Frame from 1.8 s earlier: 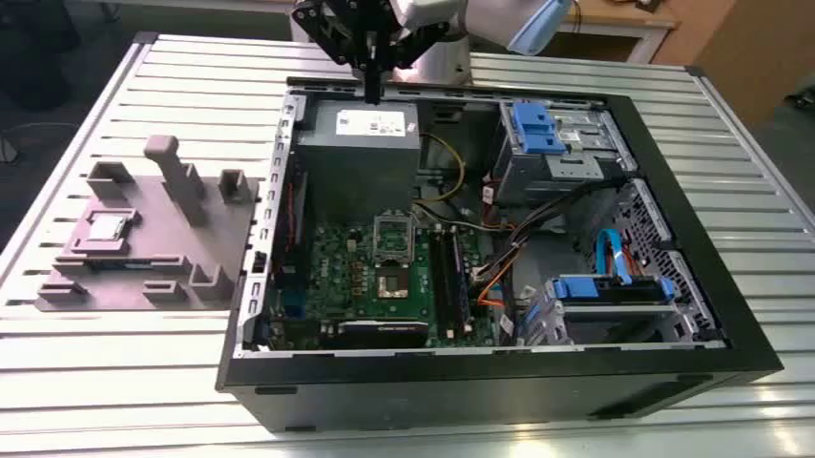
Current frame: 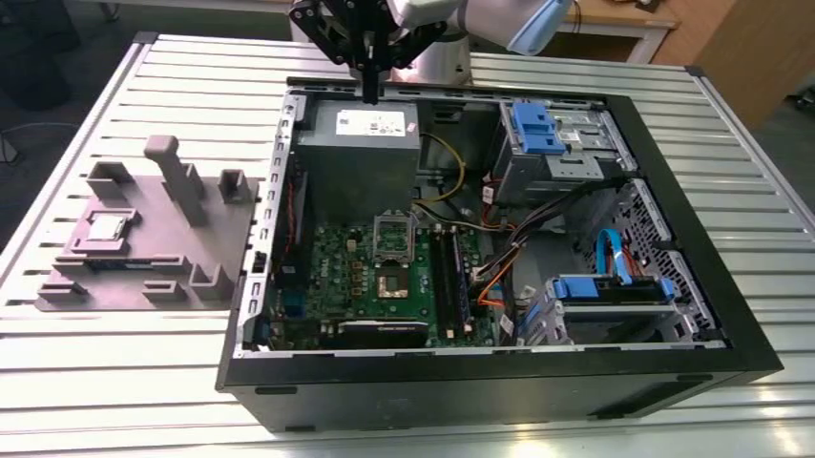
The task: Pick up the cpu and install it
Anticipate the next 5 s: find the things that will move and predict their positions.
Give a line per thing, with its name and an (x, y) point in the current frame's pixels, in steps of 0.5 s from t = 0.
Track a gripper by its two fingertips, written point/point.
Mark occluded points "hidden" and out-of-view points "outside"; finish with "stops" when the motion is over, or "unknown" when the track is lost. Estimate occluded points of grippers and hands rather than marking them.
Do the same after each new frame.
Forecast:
gripper: (373, 102)/(373, 102) (372, 102)/(372, 102) (371, 102)/(371, 102) (370, 102)/(370, 102) (368, 102)/(368, 102) (364, 102)/(364, 102) (363, 102)/(363, 102) (361, 102)/(361, 102) stops

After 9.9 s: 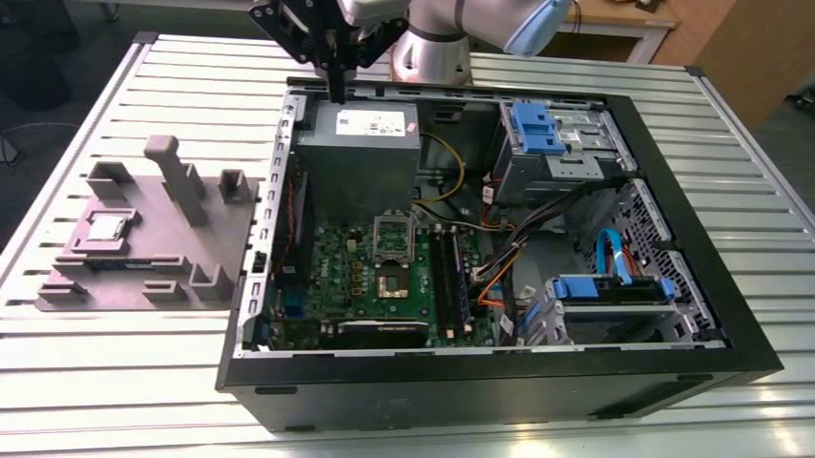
gripper: (341, 103)/(341, 103) (340, 103)/(340, 103) (339, 103)/(339, 103) (335, 103)/(335, 103) (333, 103)/(333, 103) (332, 103)/(332, 103) (331, 103)/(331, 103) (330, 103)/(329, 103) (329, 103)/(328, 103) stops

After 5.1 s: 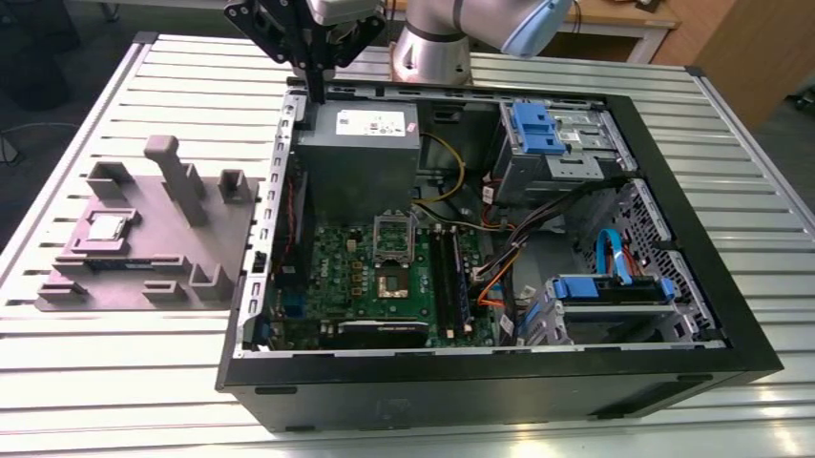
gripper: (322, 103)/(322, 103) (321, 103)/(321, 103) (319, 103)/(319, 103) (316, 103)/(316, 103) (314, 103)/(314, 103) (312, 103)/(312, 103) (311, 103)/(310, 103) (310, 103)/(310, 103) (309, 103)/(309, 103) (297, 103)/(296, 103) (295, 103)/(295, 103)

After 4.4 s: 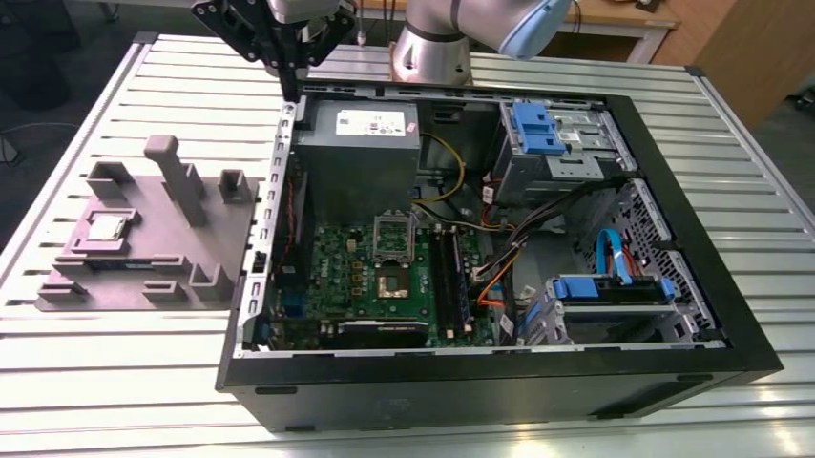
gripper: (297, 103)/(297, 103) (295, 103)/(295, 103) (293, 103)/(293, 103) (292, 103)/(292, 103) (291, 103)/(290, 103) (281, 103)/(281, 103) (280, 103)/(279, 103) (277, 103)/(277, 103) (276, 103)/(276, 103) (263, 104)/(263, 104) (263, 104)/(263, 104)

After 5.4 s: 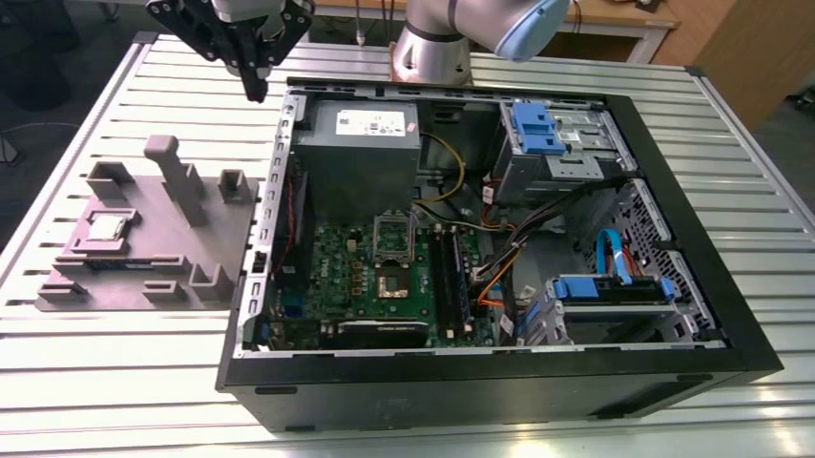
gripper: (262, 104)/(262, 104) (260, 104)/(260, 104) (257, 104)/(257, 104) (256, 104)/(256, 104) (256, 105)/(255, 105) (253, 105)/(253, 105) (250, 105)/(249, 105) (247, 105)/(247, 105) (246, 105)/(246, 105) stops

